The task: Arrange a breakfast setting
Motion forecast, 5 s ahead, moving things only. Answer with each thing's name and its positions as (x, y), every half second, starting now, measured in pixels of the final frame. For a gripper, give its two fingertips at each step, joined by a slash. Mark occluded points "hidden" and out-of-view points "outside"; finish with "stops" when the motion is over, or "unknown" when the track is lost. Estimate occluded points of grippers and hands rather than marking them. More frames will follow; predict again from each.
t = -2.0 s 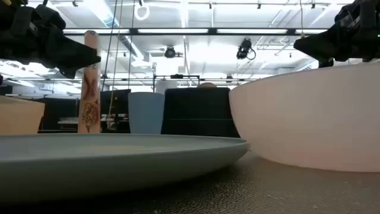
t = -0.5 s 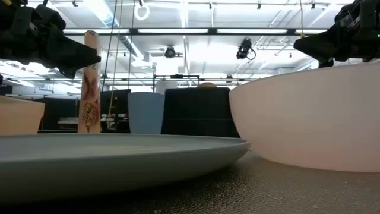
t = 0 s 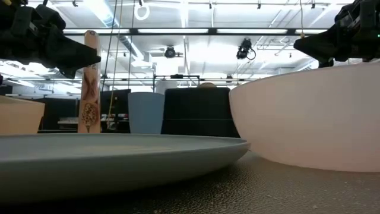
robot's left gripper: (100, 58)/(96, 51) (100, 58)/(96, 51) (102, 46)/(100, 38) (102, 40)/(100, 28) (100, 50)/(100, 39) (96, 56)/(98, 46) (96, 33)/(94, 22) (100, 10)/outside (101, 14)/(105, 6) (96, 38)/(102, 31) (83, 63)/(95, 59)
robot's right gripper: (291, 37)/(290, 39) (291, 37)/(290, 39) (291, 36)/(290, 39) (291, 37)/(290, 39) (291, 36)/(290, 39) (291, 37)/(290, 39) (294, 33)/(295, 37) (287, 17)/(288, 20) (240, 8)/(241, 11) (224, 17)/(225, 20) (219, 8)/(219, 11)

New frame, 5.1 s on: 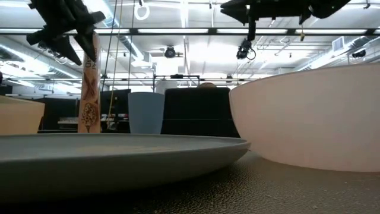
orange Cheerios cereal box: (90, 84) (90, 84) (90, 84) (90, 84) (91, 84) (89, 86) (87, 88) (85, 89) (84, 90) (85, 90) (95, 72)
robot's left gripper: (82, 66)/(97, 62) (72, 77)/(94, 75) (72, 79)/(90, 71) (74, 85)/(94, 81) (85, 85)/(105, 82) (78, 88)/(99, 86) (70, 105)/(91, 103) (69, 99)/(91, 98) (70, 101)/(88, 100) (79, 105)/(83, 105) (85, 88)/(86, 88)
robot's right gripper: (217, 5)/(218, 9) (217, 5)/(218, 9) (219, 9)/(220, 13) (219, 10)/(221, 14) (220, 10)/(221, 14) (220, 10)/(221, 14) (220, 10)/(221, 14) (220, 10)/(221, 15) (220, 15)/(221, 20) stops

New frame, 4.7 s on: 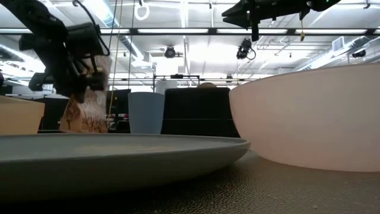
orange Cheerios cereal box: (87, 85) (100, 63) (118, 32) (132, 7) hidden hidden hidden (141, 2) (104, 10) (124, 19) (145, 18)
robot's left gripper: (84, 101)/(85, 101) (94, 72)/(94, 72) (106, 28)/(106, 27) outside outside outside outside outside outside outside outside
robot's right gripper: (219, 13)/(220, 18) (219, 13)/(220, 18) (222, 9)/(223, 14) (227, 11)/(228, 16) (234, 24)/(235, 29) (252, 28)/(253, 33) (260, 32)/(262, 37) (255, 26)/(258, 31) (266, 25)/(269, 31) (279, 26)/(280, 32) (288, 15)/(288, 23)

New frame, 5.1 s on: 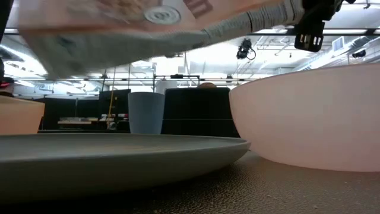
orange Cheerios cereal box: (148, 18) (152, 27) (159, 31) (169, 26) (179, 19) (189, 16) (195, 14) (198, 15) (197, 15) (195, 14) (194, 12)
robot's left gripper: outside outside outside outside outside outside outside outside outside (120, 24)/outside (131, 25)/outside
robot's right gripper: (290, 15)/(290, 23) outside outside outside outside outside outside stops

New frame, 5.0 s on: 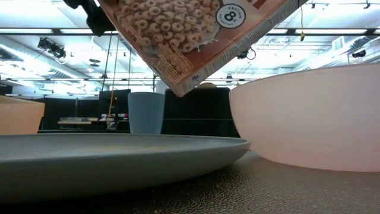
orange Cheerios cereal box: (194, 12) (193, 10) (192, 8) (189, 10) (181, 7) (181, 9) (195, 15) (202, 17) (203, 17) (204, 17) (195, 18)
robot's left gripper: (131, 25)/outside (145, 23)/outside (141, 7)/outside (123, 1)/outside outside outside outside outside outside outside outside

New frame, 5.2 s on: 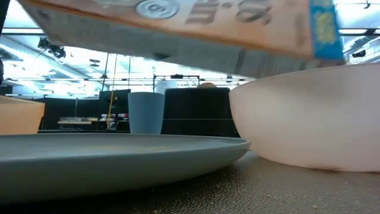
orange Cheerios cereal box: (189, 19) (190, 25) (187, 27) (192, 24) (193, 26) (190, 25) (195, 22) (199, 18) (188, 19) (182, 22) (184, 23)

